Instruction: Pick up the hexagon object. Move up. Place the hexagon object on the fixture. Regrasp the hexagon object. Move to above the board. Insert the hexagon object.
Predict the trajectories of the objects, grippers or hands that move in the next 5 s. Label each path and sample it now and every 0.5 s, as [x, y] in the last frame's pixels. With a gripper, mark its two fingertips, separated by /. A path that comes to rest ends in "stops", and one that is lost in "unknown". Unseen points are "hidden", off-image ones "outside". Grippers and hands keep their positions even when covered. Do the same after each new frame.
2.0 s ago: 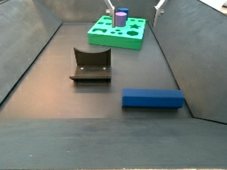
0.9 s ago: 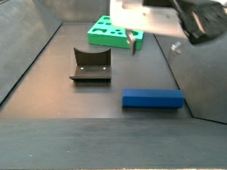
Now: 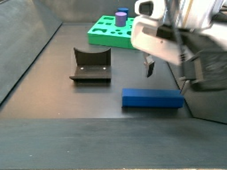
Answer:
blue hexagonal peg: [153, 98] [153, 98] [153, 98] [150, 96] [153, 95] [155, 92] [159, 79] [164, 63] [170, 46] [161, 30] [141, 14]
gripper: [150, 76]/[180, 91] [150, 85]/[171, 105] [150, 90]/[164, 111] [154, 94]/[160, 103] [157, 93]/[164, 103] [158, 93]/[165, 102] [162, 81]/[170, 90] [165, 71]/[173, 80] [171, 52]/[181, 61] [164, 30]/[175, 37] [140, 13]/[152, 17]

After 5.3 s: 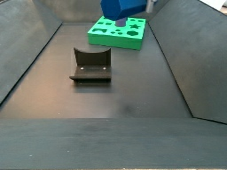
blue hexagonal peg: [130, 4] [117, 10] [104, 16] [94, 22] [93, 33] [92, 45] [91, 52] stops
gripper: [131, 8]/[144, 11] [116, 3]/[130, 6] [100, 14]/[114, 17] [86, 15]/[100, 17] [84, 15]/[98, 16] [86, 39]/[98, 39] [86, 45]/[98, 45] [85, 45]/[96, 45] [75, 36]/[102, 37] [70, 13]/[101, 14] outside

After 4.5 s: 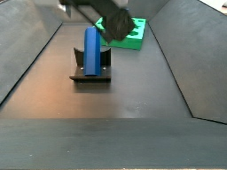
blue hexagonal peg: [92, 52] [92, 52] [92, 52] [92, 52] [92, 52] [92, 52] [92, 52] [92, 52] [92, 52] [92, 52] [91, 46]
gripper: [70, 13]/[101, 14] outside outside outside outside outside outside outside [77, 12]/[106, 9] [79, 32]/[106, 30] [85, 45]/[101, 43]

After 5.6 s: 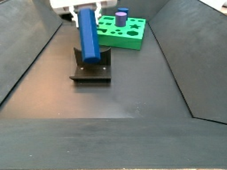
blue hexagonal peg: [89, 35] [85, 17] [83, 1] [113, 0] hidden hidden [133, 0] [133, 3] [133, 7] [134, 11] [136, 14]
gripper: [83, 28]/[95, 26] [78, 8]/[91, 6] outside outside outside outside outside outside outside outside [130, 3]/[139, 3]

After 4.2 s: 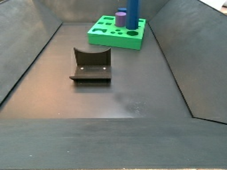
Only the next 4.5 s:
blue hexagonal peg: [133, 9] [135, 12] [136, 15] [137, 15] [136, 15] [135, 15] [134, 15] [131, 16] [133, 18] [137, 21]
gripper: outside [128, 3]/[138, 3] [133, 3]/[143, 3] [134, 3]/[143, 3] [132, 3]/[141, 4] [132, 2]/[141, 4] [133, 3]/[140, 5] [130, 3]/[136, 5] [131, 3]/[138, 5] [135, 9]/[143, 12]

